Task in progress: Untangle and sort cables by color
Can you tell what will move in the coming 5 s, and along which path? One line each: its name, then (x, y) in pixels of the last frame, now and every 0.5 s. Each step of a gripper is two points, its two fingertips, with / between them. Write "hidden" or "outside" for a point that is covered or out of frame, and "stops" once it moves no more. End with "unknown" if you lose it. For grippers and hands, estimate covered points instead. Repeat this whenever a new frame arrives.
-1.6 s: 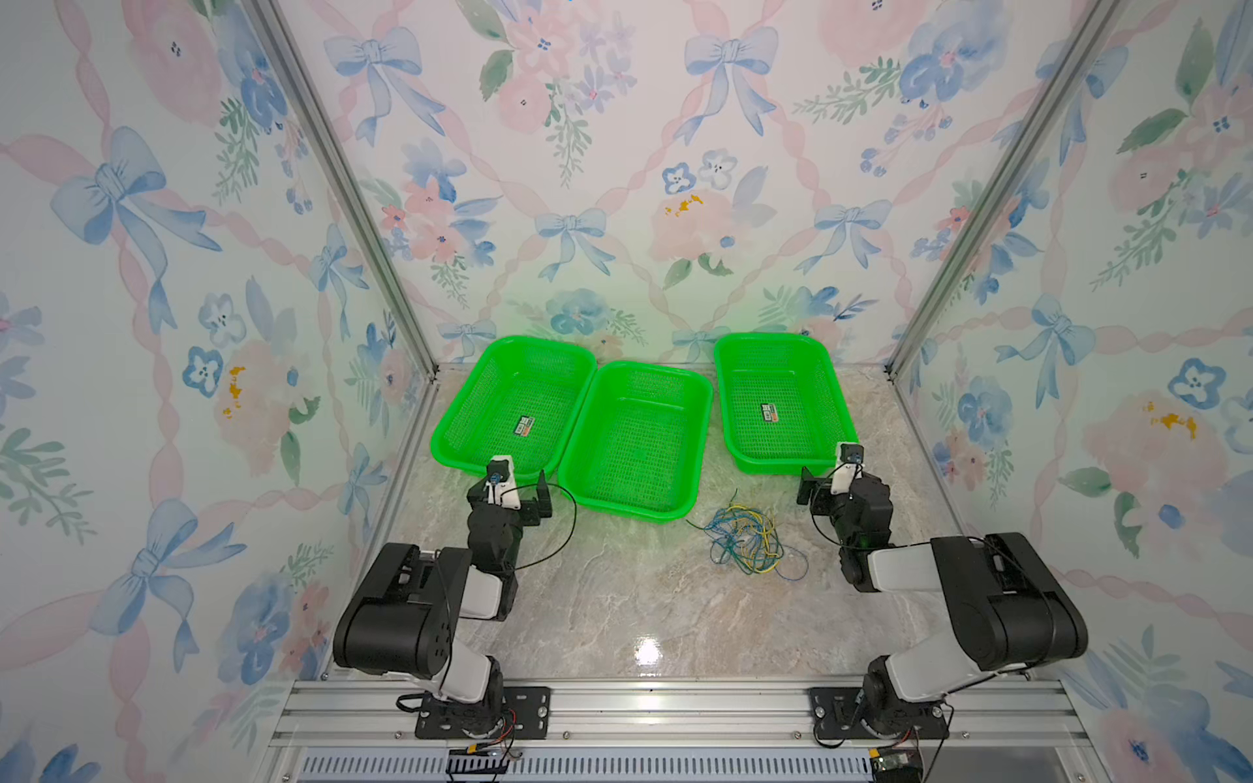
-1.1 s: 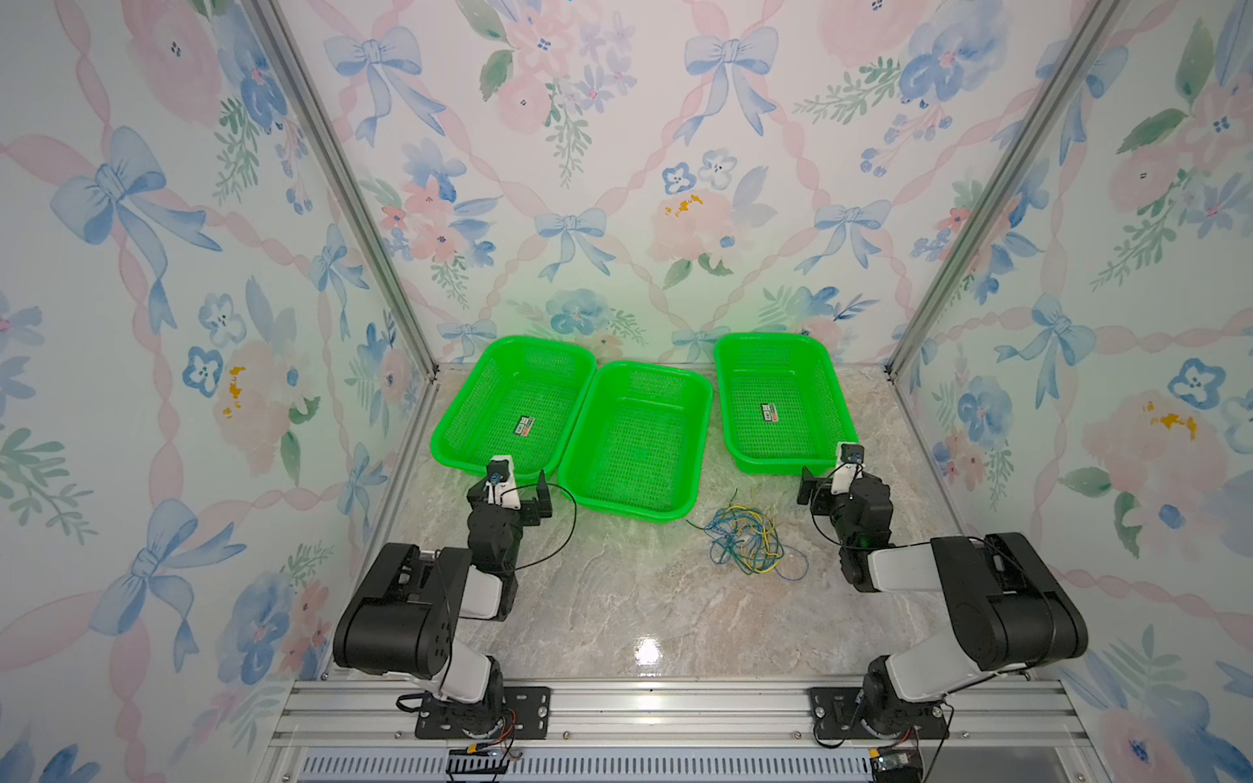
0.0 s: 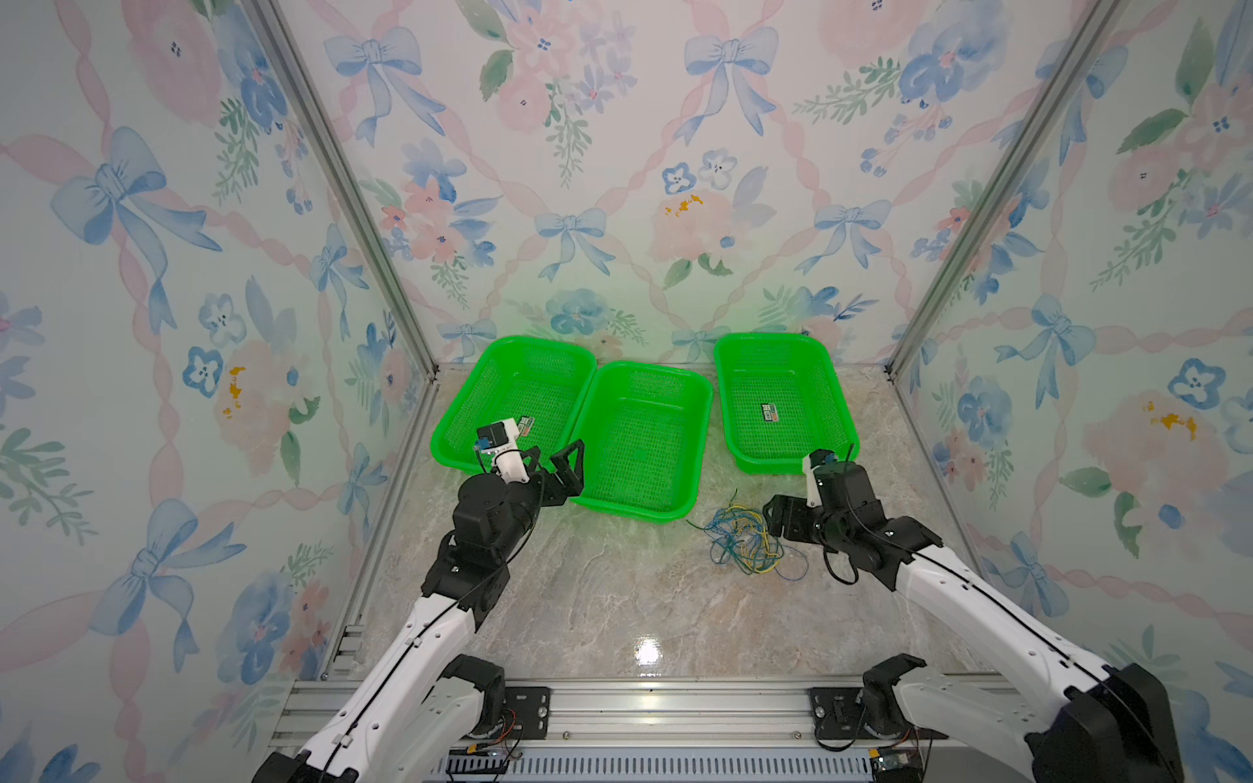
blue cable: (732, 534) (731, 533) (730, 532) (728, 521) (724, 546) (730, 530) (734, 519) (726, 510) (695, 487) (664, 463) (697, 496)
yellow cable: (750, 536) (749, 536) (748, 536) (740, 525) (734, 560) (748, 545) (760, 532) (769, 526) (765, 535) (761, 543) (760, 546)
yellow cable: (746, 532) (746, 532) (746, 532) (738, 517) (732, 548) (743, 532) (755, 519) (764, 513) (759, 522) (754, 531) (752, 534)
green cable: (748, 542) (748, 542) (748, 542) (740, 530) (734, 566) (751, 558) (764, 551) (769, 548) (765, 555) (761, 563) (760, 566)
robot's left gripper: (540, 450)/(582, 444) (642, 492)/(685, 515) (673, 505)/(715, 537) (678, 495)/(719, 525) (682, 498)/(717, 525) (674, 505)/(705, 525) (707, 521)/(709, 522) (691, 512)/(692, 513) (602, 455)/(604, 456) (608, 435)/(610, 436) (694, 497)/(695, 498)
robot's right gripper: (765, 507)/(805, 514) (751, 544)/(786, 548) (746, 526)/(762, 529) (753, 513)/(758, 511) (733, 539)/(735, 536) (763, 529)/(765, 527) (774, 523)/(776, 521) (795, 518)/(797, 516) (790, 524)/(792, 523) (759, 538)/(769, 531) (739, 532)/(755, 505)

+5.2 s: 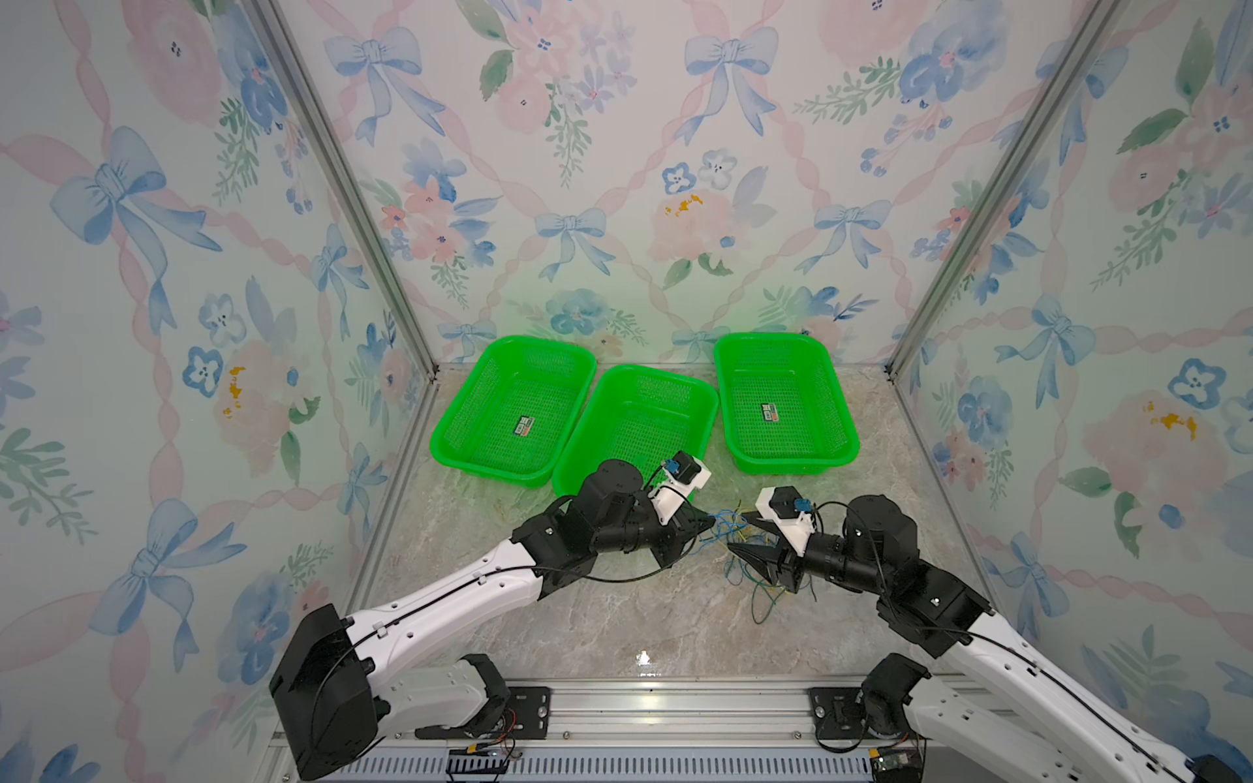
blue cable: (726, 525) (736, 544) (736, 544) (742, 539) (747, 534) (752, 529) (722, 495) (724, 499) (724, 499) (711, 503) (717, 512)
robot's left gripper: (712, 520)/(713, 522) (717, 533)/(718, 535) (709, 518)/(712, 522) (661, 472)/(663, 472) (705, 485)/(731, 504) (730, 506)/(732, 507) (680, 467)/(682, 468) (686, 466)/(688, 467) (693, 473)/(694, 474) (693, 479)/(694, 480) (710, 497)/(712, 499)
robot's right gripper: (728, 542)/(741, 515) (733, 537)/(741, 518) (742, 523)/(742, 522) (780, 504)/(780, 503) (775, 505)/(776, 505) (767, 508)/(768, 508) (757, 498)/(757, 498) (740, 518)/(746, 508) (730, 519)/(742, 497) (750, 510)/(768, 481) (710, 498)/(726, 480)

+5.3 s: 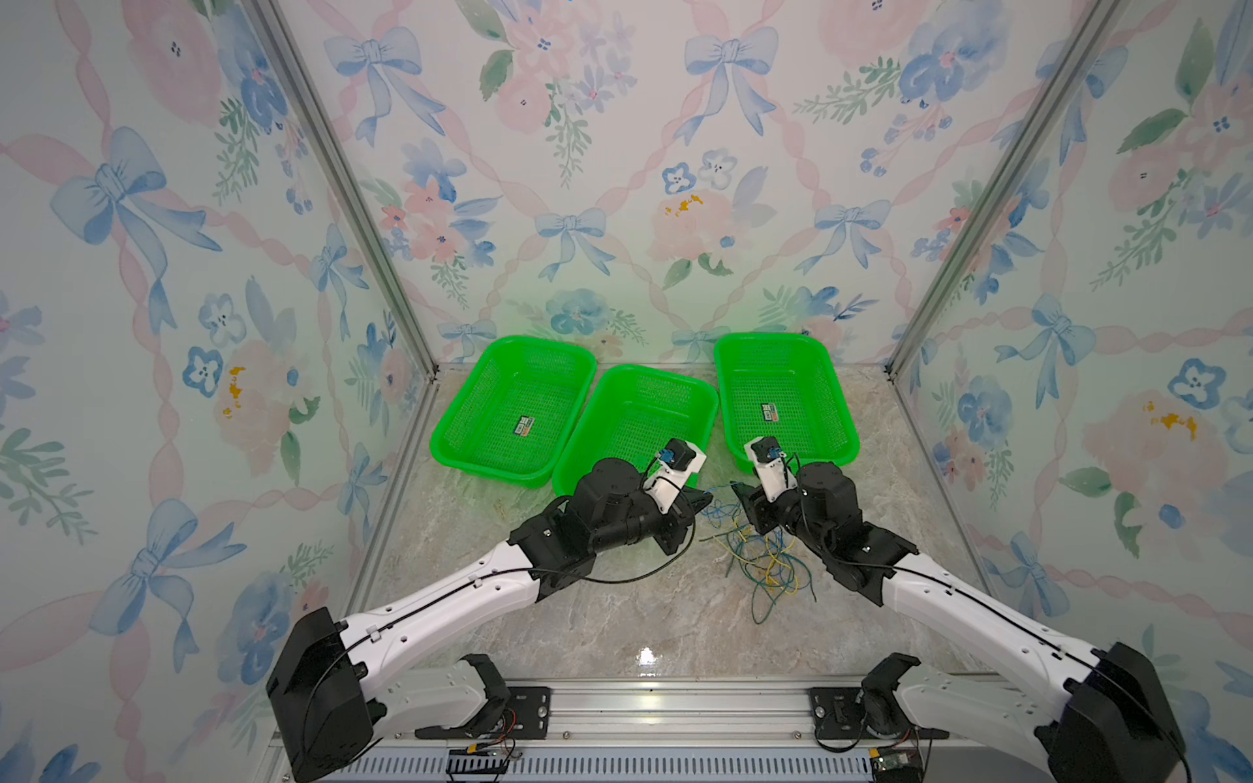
blue cable: (720, 517) (699, 546) (703, 546) (717, 550) (718, 544) (783, 437) (775, 417) (763, 415) stops
yellow cable: (762, 548) (762, 548) (762, 548) (762, 548) (762, 548) (762, 548) (762, 548) (762, 548) (763, 549) (772, 543) (789, 526)
robot's left gripper: (710, 498)/(711, 499) (695, 495)/(696, 496) (696, 497)/(697, 499) (708, 506)/(709, 507) (704, 501)/(711, 509) (684, 479)/(704, 496) (675, 484)/(703, 506) (676, 493)/(705, 515) (701, 502)/(736, 534) (733, 508)/(770, 540) (742, 508)/(780, 535)
robot's right gripper: (732, 481)/(753, 468) (805, 461)/(816, 460) (731, 507)/(749, 487) (708, 513)/(714, 501) (717, 485)/(717, 484) (784, 394)/(784, 393) (788, 400)/(798, 401) (810, 423)/(827, 426) (784, 523)/(803, 530) (795, 514)/(796, 514) (821, 467)/(822, 467)

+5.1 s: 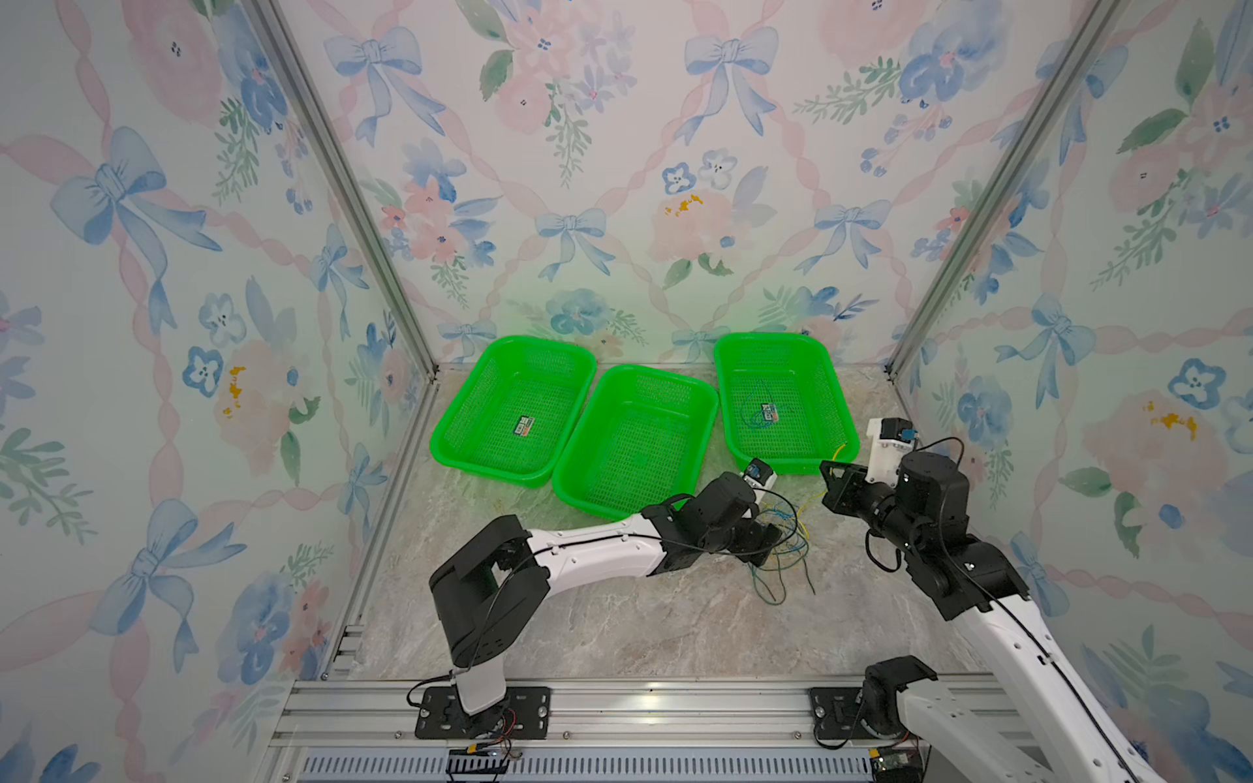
yellow cable: (793, 523) (793, 525) (789, 523) (793, 511) (816, 488) (851, 469) (832, 463) (782, 438) (712, 424) (626, 419) (629, 456)
robot's left gripper: (742, 508)/(780, 535) (737, 486)/(774, 515) (753, 479)/(788, 506) (728, 495)/(765, 516) (710, 512)/(747, 531) (703, 518)/(740, 537) (714, 510)/(751, 529) (700, 437)/(741, 451) (545, 457)/(593, 447) (538, 496)/(582, 481) (553, 508)/(596, 495)
robot's right gripper: (824, 464)/(824, 465) (823, 460)/(823, 460) (810, 454)/(811, 454) (819, 446)/(819, 446) (860, 415)/(861, 415) (911, 372)/(912, 372) (889, 370)/(890, 370) (817, 368)/(818, 368) (725, 310)/(726, 310) (642, 341)/(643, 341) (627, 402)/(633, 402)

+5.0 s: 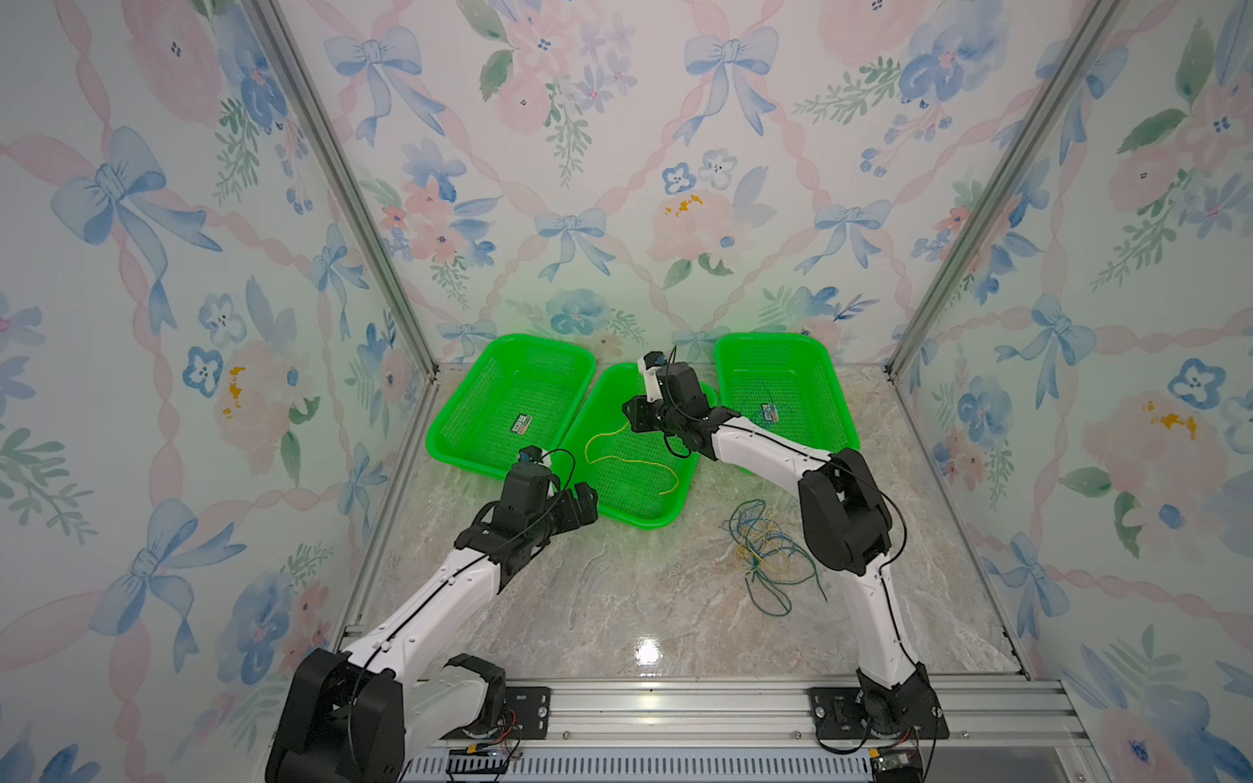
green plastic basket with label: (511, 407) (511, 407) (511, 407) (495, 404) stops
green plastic basket: (632, 444) (632, 444) (632, 444) (634, 448) (634, 433) (639, 429) (644, 426) stops
robot's left gripper: (553, 508)/(596, 495) (565, 513)/(609, 504) (559, 503)/(605, 494) (556, 502)/(602, 493) (562, 505)/(608, 497) (568, 509)/(615, 502) (612, 487)/(662, 496) (643, 487)/(693, 505) (645, 487)/(695, 505) (653, 492)/(702, 512) (671, 479)/(721, 497)
robot's right gripper: (627, 402)/(633, 402) (639, 394)/(664, 390) (669, 451)/(698, 447) (689, 455)/(698, 454) (690, 428)/(699, 426) (702, 411)/(720, 409) (762, 459)/(793, 458) (778, 502)/(797, 511) (771, 507)/(775, 510) (764, 511)/(765, 511) (781, 486)/(781, 486)

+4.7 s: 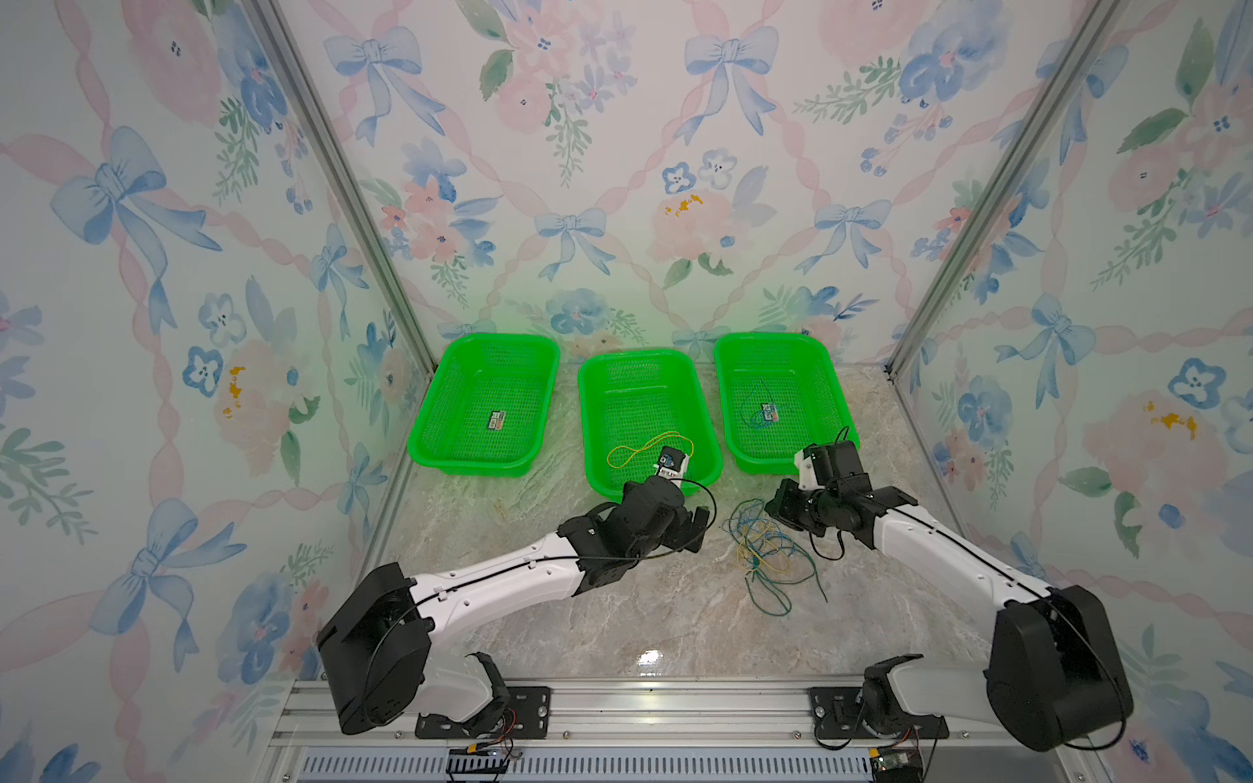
yellow cable: (754, 544) (764, 519) (779, 498) (789, 468) (781, 448) (750, 452) (680, 432) (647, 430) (635, 426) stops
robot's left gripper: (657, 491)/(706, 511) (680, 474)/(730, 493) (685, 480)/(734, 500) (689, 474)/(738, 498) (687, 463)/(735, 493) (643, 454)/(696, 481) (564, 459)/(616, 460) (552, 473)/(603, 471) (567, 479)/(615, 477) (639, 488)/(687, 501) (710, 522)/(747, 543)
robot's right gripper: (766, 506)/(766, 506) (792, 472)/(792, 472) (804, 457)/(804, 457) (830, 413)/(830, 413) (818, 412)/(818, 412) (767, 411)/(767, 411) (686, 375)/(686, 375) (649, 400)/(655, 400) (658, 397)/(675, 398) (732, 454)/(754, 453) (769, 528)/(791, 530)

